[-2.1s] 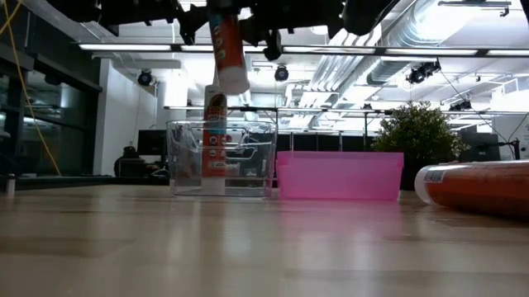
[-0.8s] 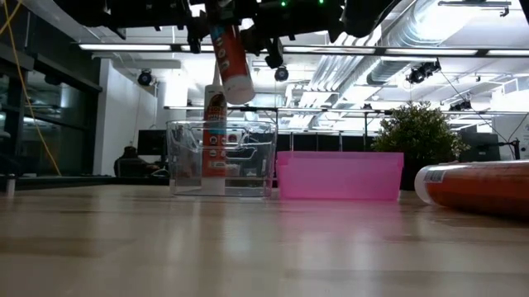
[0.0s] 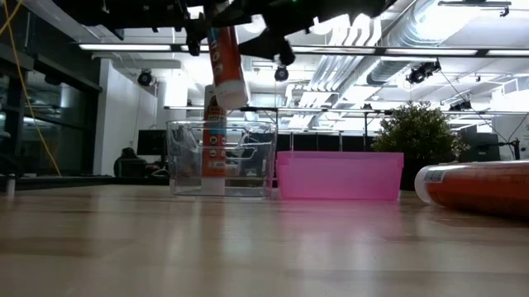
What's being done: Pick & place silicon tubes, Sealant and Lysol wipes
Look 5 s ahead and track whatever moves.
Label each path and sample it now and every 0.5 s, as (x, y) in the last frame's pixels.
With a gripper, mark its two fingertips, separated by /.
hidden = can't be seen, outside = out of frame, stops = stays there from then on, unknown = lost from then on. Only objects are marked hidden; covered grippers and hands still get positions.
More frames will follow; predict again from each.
orange and white sealant tube: (225, 52) (214, 73) (207, 88) (210, 97) (212, 106) (209, 118) (209, 123) (215, 124) stops
robot's left gripper: (232, 16)/outside (229, 40)/(227, 25) (225, 54)/(222, 43) (230, 62)/(227, 53) (230, 72)/(228, 62) (224, 82)/(223, 73) (224, 86)/(224, 78) (229, 93)/(230, 83) (229, 99)/(231, 80) (222, 96)/(222, 75) (202, 96)/(199, 75)
robot's right gripper: (214, 24)/(233, 47) (256, 22)/(272, 41) (254, 7)/(269, 32) outside/(267, 25) outside/(266, 23) outside/(266, 22) stops

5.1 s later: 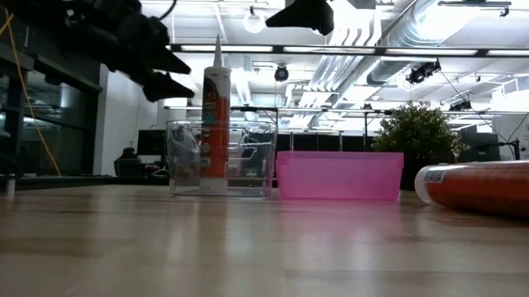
orange and white sealant tube: (484, 189) (484, 189) (484, 189) (484, 189) (483, 189) (483, 190) (483, 190) (477, 191) (462, 191) (448, 191) (450, 147)
robot's left gripper: (194, 94)/(191, 72) (164, 66)/(155, 33) (156, 46)/(148, 19) (149, 15)/outside outside outside outside stops
robot's right gripper: outside/(266, 22) (302, 14)/(299, 54) (474, 27)/(444, 72) (475, 36)/(502, 66) outside outside outside (507, 252)/outside (500, 250)/outside (494, 253)/outside outside

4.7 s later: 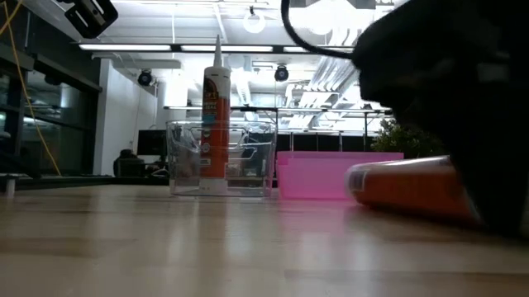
orange and white sealant tube: (442, 191) (447, 105) (453, 26) (428, 8) (401, 9) (398, 11) (398, 12) (398, 12) (398, 12) (398, 12) (405, 16)
robot's right gripper: (505, 251)/outside outside outside outside outside outside outside outside outside outside outside

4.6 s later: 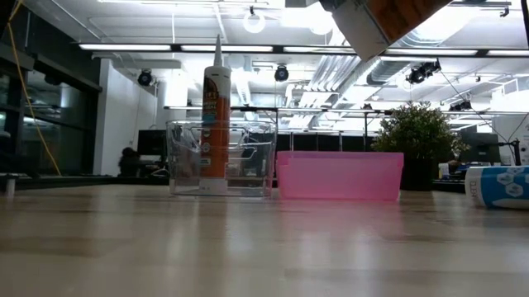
orange and white sealant tube: (398, 12) (407, 17) (416, 22) (387, 10) (387, 92) (391, 162) (380, 178) (383, 186) (390, 186) (387, 186) (378, 185)
robot's left gripper: outside outside (419, 1)/outside (417, 5)/outside outside outside outside outside (311, 6)/(311, 6) outside (194, 4)/(194, 4)
robot's right gripper: outside outside outside outside outside outside outside outside outside (467, 64)/(418, 71) (445, 159)/(401, 154)

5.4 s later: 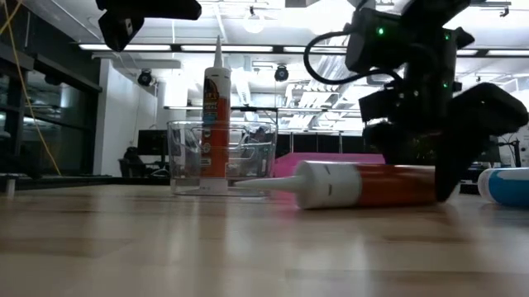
orange and white sealant tube: (364, 185) (364, 185) (374, 183) (385, 180) hidden hidden hidden hidden hidden hidden hidden
robot's left gripper: (195, 8)/(195, 8) (195, 8)/(195, 8) (194, 7)/(194, 7) (193, 7)/(193, 7) outside outside outside outside outside outside outside
robot's right gripper: (437, 203)/(397, 195) (453, 227)/(410, 216) (451, 227)/(410, 219) (447, 226)/(420, 224) (392, 127)/(378, 140) outside outside outside outside stops

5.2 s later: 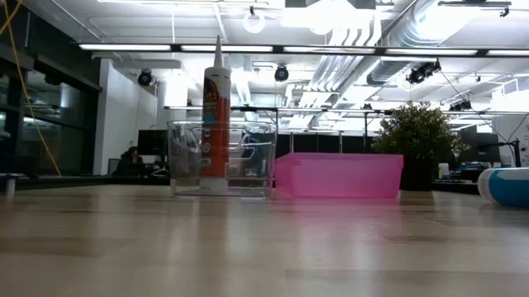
orange and white sealant tube: hidden hidden (246, 11) (249, 36) (258, 61) (259, 67) (260, 73) (258, 85) (256, 97) (254, 110) (257, 111)
robot's left gripper: outside outside outside (256, 10)/outside (264, 41)/(279, 31) (268, 50)/(283, 42) (265, 60)/(280, 53) (267, 76)/(282, 71) (262, 82)/(278, 77) (260, 91)/(276, 86) (262, 94)/(278, 89)

